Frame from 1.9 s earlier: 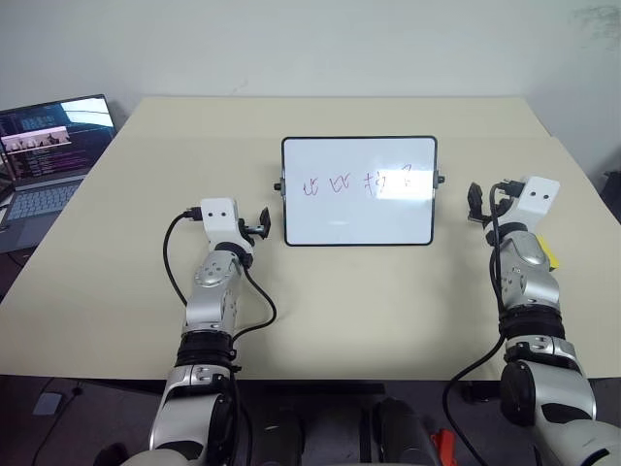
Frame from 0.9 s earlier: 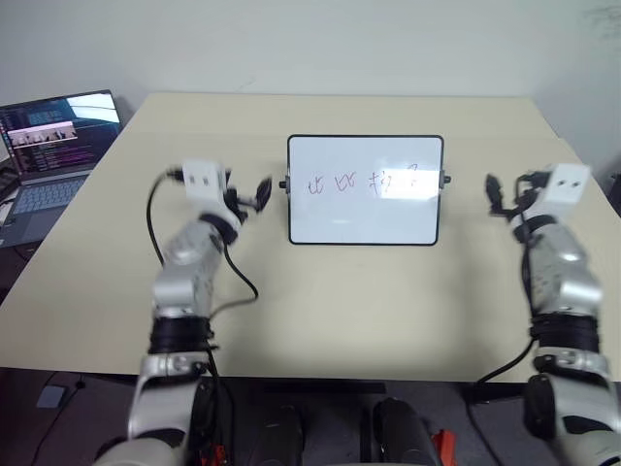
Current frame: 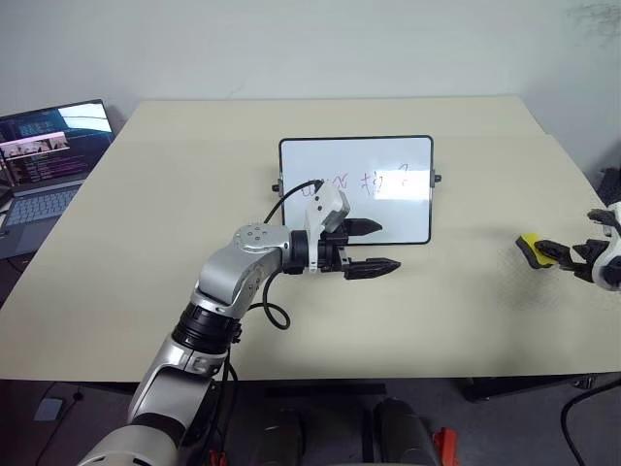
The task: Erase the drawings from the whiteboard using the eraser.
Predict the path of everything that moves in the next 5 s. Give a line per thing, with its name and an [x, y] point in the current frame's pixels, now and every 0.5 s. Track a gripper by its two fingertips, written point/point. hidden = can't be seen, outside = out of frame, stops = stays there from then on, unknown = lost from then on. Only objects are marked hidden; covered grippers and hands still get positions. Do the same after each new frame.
yellow and black eraser: [537, 251] [537, 251] [535, 250] [480, 128] [386, 127] [343, 152] [299, 177] [278, 209] [298, 197] [316, 174] [307, 182]
left gripper: [382, 227]/[401, 264] [378, 229]/[398, 265] [374, 230]/[393, 264] [307, 198]/[332, 227] [276, 198]/[305, 224] [278, 203]/[306, 229] [279, 208]/[308, 234] [251, 218]/[282, 240] [247, 217]/[278, 239] [250, 212]/[282, 233] [252, 214]/[283, 235]
right gripper: [535, 244]/[562, 239] [525, 248]/[543, 241] [527, 247]/[541, 242] [467, 129]/[488, 119] [378, 131]/[397, 116] [336, 156]/[352, 144] [293, 182]/[308, 171] [273, 214]/[287, 203] [292, 202]/[307, 191] [310, 179]/[325, 168] [302, 187]/[316, 176]

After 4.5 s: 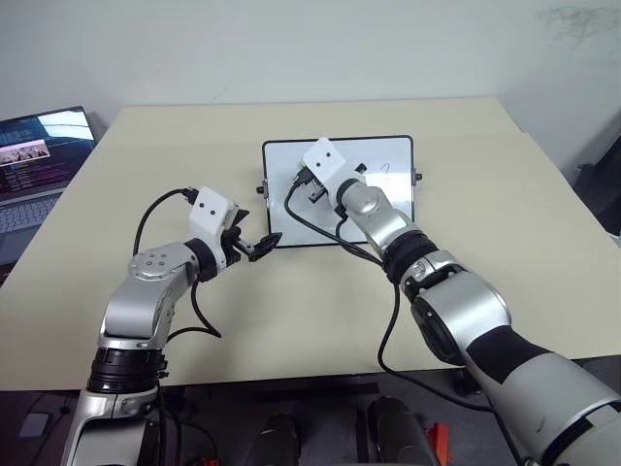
yellow and black eraser: [316, 174] [307, 182] [298, 190] [299, 189] [313, 166] [398, 173] [455, 183] [463, 175] [466, 160] [467, 150] [458, 134]
left gripper: [250, 212]/[282, 233] [252, 214]/[283, 235] [253, 215]/[285, 237] [254, 217]/[285, 239] [261, 216]/[291, 239] [275, 207]/[303, 236] [277, 205]/[303, 234] [257, 199]/[283, 232] [254, 196]/[281, 229] [253, 179]/[283, 212] [254, 175]/[284, 208]
right gripper: [310, 179]/[325, 168] [302, 187]/[316, 176] [293, 195]/[307, 184] [293, 194]/[308, 183] [308, 170]/[322, 157] [396, 179]/[407, 164] [453, 190]/[464, 176] [459, 181]/[470, 164] [462, 167]/[474, 149] [460, 157]/[475, 139] [450, 141]/[467, 123]

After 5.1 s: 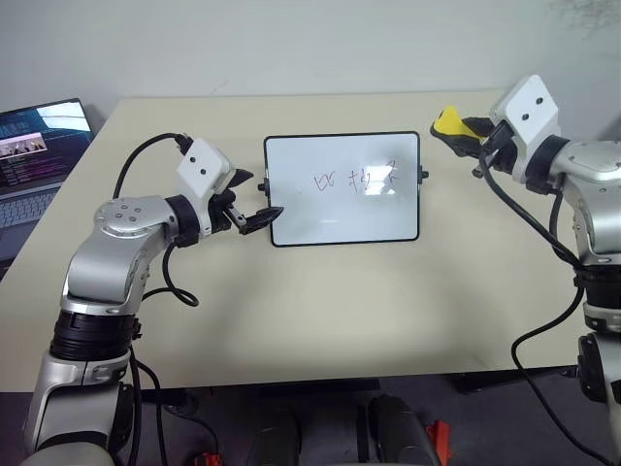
yellow and black eraser: [456, 130] [408, 145] [359, 159] [323, 161] [319, 161] [323, 164] [327, 167] [317, 178] [287, 214] [335, 162] [301, 182]
left gripper: [254, 175]/[284, 208] [256, 179]/[285, 213] [257, 184]/[285, 217] [257, 204]/[283, 235] [260, 214]/[286, 244] [259, 212]/[285, 242] [257, 211]/[284, 241] [256, 210]/[283, 240] [254, 207]/[282, 237] stops
right gripper: [447, 138]/[465, 119] [400, 152]/[415, 134] [352, 166]/[366, 148] [320, 169]/[331, 152] [315, 168]/[327, 154] [318, 170]/[331, 157] [322, 173]/[335, 160] [312, 183]/[326, 171] [283, 220]/[296, 207] [329, 167]/[343, 155] [295, 186]/[309, 174]

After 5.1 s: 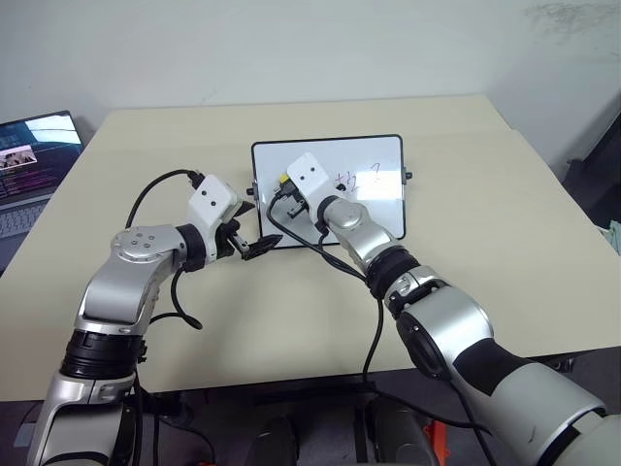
yellow and black eraser: [294, 185] [338, 151] [329, 157] [326, 162] [319, 171] [313, 178] [378, 173] [447, 167] [459, 151] [453, 112] [457, 103]
left gripper: [255, 205]/[283, 236] [256, 204]/[284, 235] [257, 202]/[285, 233] [256, 202]/[284, 233] [255, 202]/[284, 233] [256, 204]/[284, 235] [257, 199]/[282, 234] [264, 201]/[285, 241] [259, 190]/[281, 230] [256, 154]/[283, 196] [254, 145]/[283, 185]
right gripper: [288, 190]/[302, 178] [329, 153]/[345, 145] [322, 160]/[337, 150] [320, 166]/[334, 155] [313, 176]/[327, 164] [309, 183]/[321, 171] [377, 180]/[388, 165] [446, 175]/[455, 159] [458, 159]/[467, 143] [451, 119]/[463, 103] [455, 111]/[467, 94]

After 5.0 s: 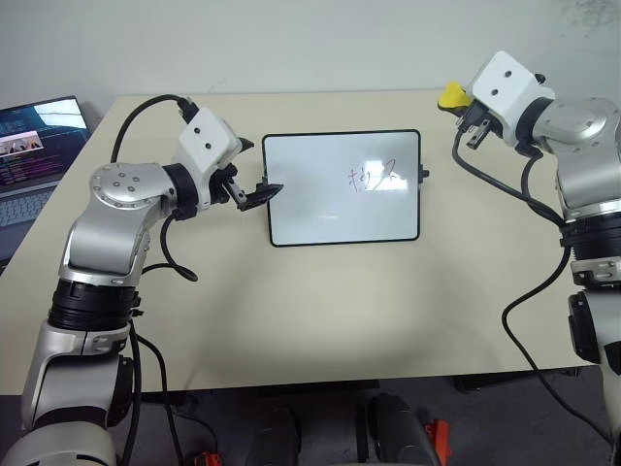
yellow and black eraser: [457, 103] [454, 104] [422, 130] [385, 137] [361, 147] [353, 161] [343, 212] [363, 160] [333, 186] [372, 155] [346, 166]
left gripper: [254, 145]/[283, 185] [256, 147]/[285, 187] [257, 148]/[285, 188] [263, 174]/[288, 214] [268, 195]/[290, 233] [267, 197]/[289, 234] [263, 190]/[287, 228] stops
right gripper: [455, 111]/[467, 94] [453, 112]/[465, 95] [418, 137]/[431, 118] [381, 145]/[393, 125] [359, 155]/[369, 140] [353, 170]/[360, 154] [343, 219]/[349, 204] [360, 168]/[371, 153] [331, 193]/[341, 179] [366, 158]/[380, 147] [342, 170]/[355, 157]

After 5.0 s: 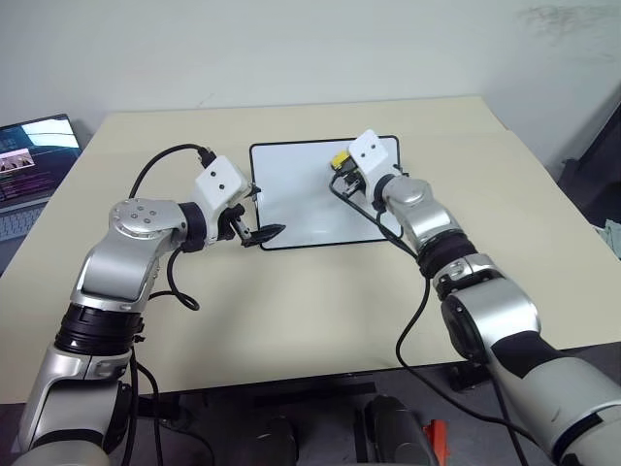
yellow and black eraser: [346, 166] [329, 174] [332, 166] [329, 176] [346, 168] [346, 175] [346, 180] [359, 164] [361, 160] [374, 172] [393, 186]
right gripper: [342, 170]/[355, 157] [325, 177]/[337, 166] [327, 170]/[340, 158] [325, 180]/[338, 167] [341, 172]/[354, 160] [342, 179]/[355, 166] [341, 184]/[354, 171] [355, 169]/[367, 156] [357, 166]/[370, 152] [372, 178]/[383, 163] [392, 192]/[401, 177]

